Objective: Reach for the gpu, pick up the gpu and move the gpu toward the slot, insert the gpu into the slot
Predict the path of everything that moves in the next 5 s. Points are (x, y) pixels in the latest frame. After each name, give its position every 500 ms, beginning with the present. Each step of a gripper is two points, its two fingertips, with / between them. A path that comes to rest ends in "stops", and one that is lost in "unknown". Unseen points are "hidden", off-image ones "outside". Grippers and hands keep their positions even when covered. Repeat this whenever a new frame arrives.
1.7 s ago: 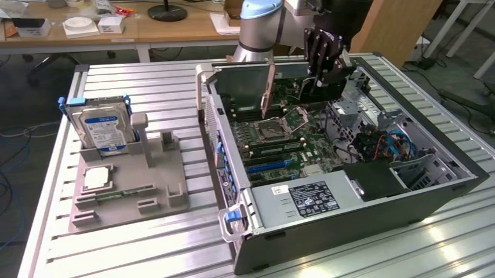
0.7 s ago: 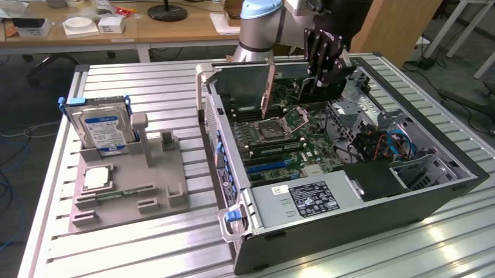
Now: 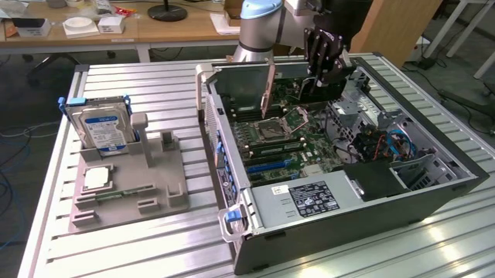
graphics card: (303, 90) (301, 91) (299, 93) (297, 95) (295, 98) (293, 101) (292, 103) (292, 105) (291, 108) (289, 110) (288, 111)
gripper: (310, 89)/(314, 95) (309, 89)/(313, 95) (305, 90)/(309, 96) (304, 93)/(307, 99) (303, 96)/(306, 102) (299, 99)/(303, 105) (297, 101)/(301, 107) (299, 103)/(302, 109) (299, 106)/(302, 113) (295, 108)/(299, 115) (294, 110)/(297, 117)

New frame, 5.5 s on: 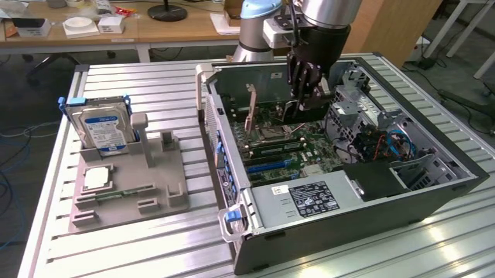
graphics card: (287, 113) (287, 113) (286, 114) (285, 115) (284, 118) (283, 120) (282, 123) (282, 125) (281, 128) (280, 130) (279, 133)
gripper: (294, 111)/(297, 117) (294, 111)/(297, 117) (294, 111)/(297, 117) (292, 112)/(295, 118) (290, 115)/(294, 122) (288, 117)/(291, 124) (288, 120)/(291, 127) (289, 123)/(292, 130) (287, 126)/(290, 133) (285, 129)/(288, 136) (284, 132)/(287, 138)

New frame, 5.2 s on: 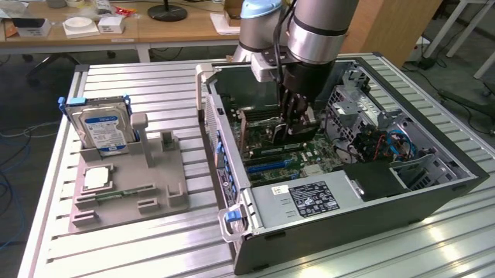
graphics card: (278, 134) (277, 136) (276, 138) (275, 140) (274, 142) (272, 143) (272, 144) stops
gripper: (284, 133)/(287, 139) (283, 134)/(286, 141) (282, 136)/(285, 142) (282, 139)/(284, 145) (281, 141)/(283, 147) (279, 142)/(282, 148) (279, 144)/(282, 150) stops

